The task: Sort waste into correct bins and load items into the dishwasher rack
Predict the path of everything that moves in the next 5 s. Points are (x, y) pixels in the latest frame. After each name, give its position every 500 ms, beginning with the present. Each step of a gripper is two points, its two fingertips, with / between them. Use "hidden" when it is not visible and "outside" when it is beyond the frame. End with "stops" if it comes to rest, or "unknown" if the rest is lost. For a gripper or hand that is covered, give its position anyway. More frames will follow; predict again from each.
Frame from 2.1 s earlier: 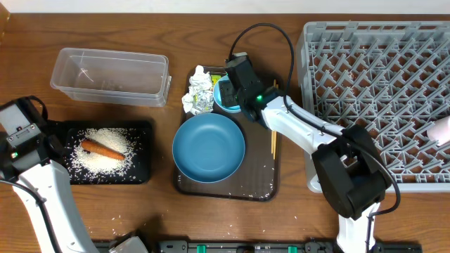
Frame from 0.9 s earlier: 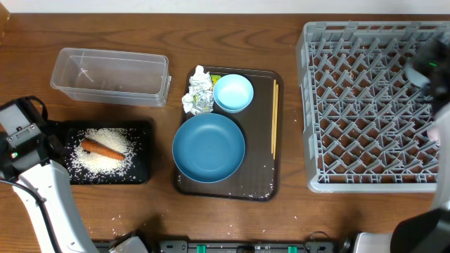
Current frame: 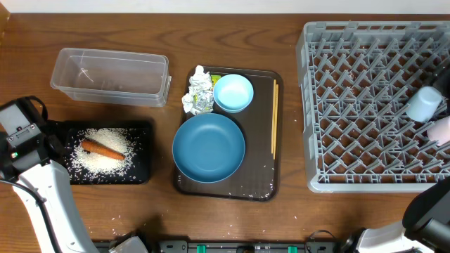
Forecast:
small light blue bowl: (233, 93) (233, 93) (233, 93) (233, 93) (233, 93) (233, 93) (233, 93) (246, 75) (313, 42) (366, 30) (385, 40)
robot's right gripper: (439, 72)/outside (392, 52)/(417, 66) (256, 65)/(275, 60) (212, 81)/(231, 75) (209, 89)/(229, 83) (212, 92)/(224, 88) (216, 96)/(222, 94) (224, 87)/(224, 87) (316, 14)/(316, 14) (379, 28)/(379, 28) (405, 37)/(405, 37)

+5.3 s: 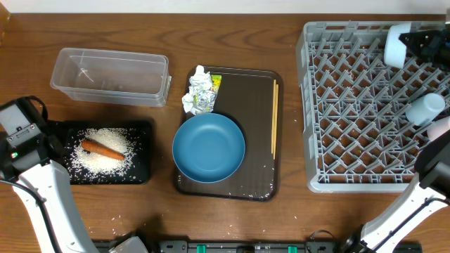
small light blue bowl: (397, 46) (393, 51) (401, 59) (405, 70) (404, 76) hidden (404, 76) stops
large dark blue bowl: (209, 148) (209, 148) (209, 148) (209, 148) (209, 148) (209, 148) (209, 148) (209, 148) (215, 142) (245, 115) (275, 88)
robot's right gripper: (402, 36)/(402, 36) (395, 42)/(395, 42) (413, 52)/(413, 55) (440, 36)/outside (374, 40)/(400, 50) (241, 93)/(265, 81) (190, 151)/(215, 131) (173, 177)/(194, 155) (177, 173)/(194, 158) (187, 166)/(187, 165) (192, 130)/(192, 130)

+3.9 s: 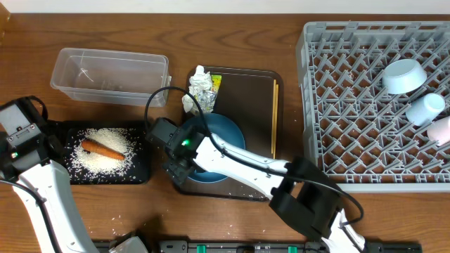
large dark blue bowl: (209, 148) (239, 120) (269, 93) (302, 73) (336, 80) (324, 102) (335, 112) (346, 122) (347, 124) (352, 126) (357, 129)
robot's right gripper: (175, 172)/(193, 157) (183, 168)/(188, 164) (185, 146)/(185, 146) (281, 68)/(281, 68) (316, 71)/(316, 71) (320, 89)/(320, 89) (345, 99)/(345, 99) (372, 100)/(371, 109) (404, 91)/(413, 103) (352, 91)/(352, 91) (345, 108)/(345, 108)

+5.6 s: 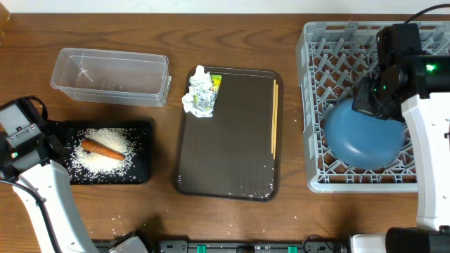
robot's right gripper: (371, 108)/(371, 108) (356, 95)/(374, 102) (240, 86)/(276, 79) (222, 91)/(255, 85) (249, 93)/(274, 94) (253, 107)/(273, 107) (257, 104)/(277, 106) (254, 105)/(274, 107) (255, 106)/(275, 108) stops

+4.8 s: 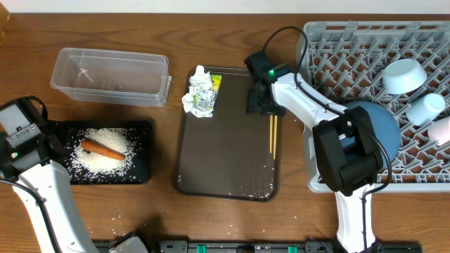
wooden chopstick: (271, 117) (283, 100) (294, 84) (312, 71) (323, 76) (317, 92) hidden hidden hidden hidden hidden
wooden chopstick: (276, 122) (276, 122) (276, 122) (276, 122) (276, 122) (276, 122) (276, 122) (276, 122) (275, 122) (270, 121) (273, 107)
robot's right gripper: (253, 109)/(273, 110) (262, 110)/(265, 110) (265, 107)/(265, 107) (320, 61)/(320, 61) (322, 63)/(324, 63) (304, 72)/(332, 72) (260, 83)/(286, 82) (251, 108)/(276, 110) (252, 110)/(277, 113) (261, 114)/(264, 115) (269, 96)/(269, 96)

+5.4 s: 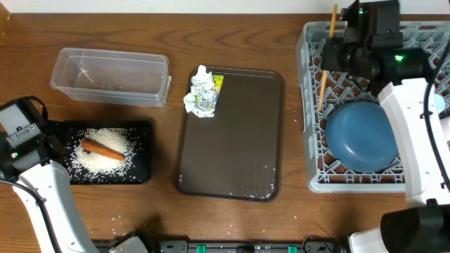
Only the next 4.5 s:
wooden chopstick: (328, 58) (318, 81) hidden hidden hidden hidden hidden hidden hidden hidden
robot's left gripper: (38, 171)/(48, 133) (38, 171)/(48, 133) (38, 171)/(48, 133) (38, 171)/(48, 133) (37, 170)/(46, 131) (97, 169)/(104, 132) (174, 141)/(194, 118) (186, 104)/(227, 103) (190, 69)/(228, 69) (187, 87)/(219, 90)
robot's right gripper: (328, 53)/(328, 53) (320, 63)/(332, 63) (296, 64)/(328, 66) (342, 63)/(381, 72) (364, 78)/(405, 89) stops

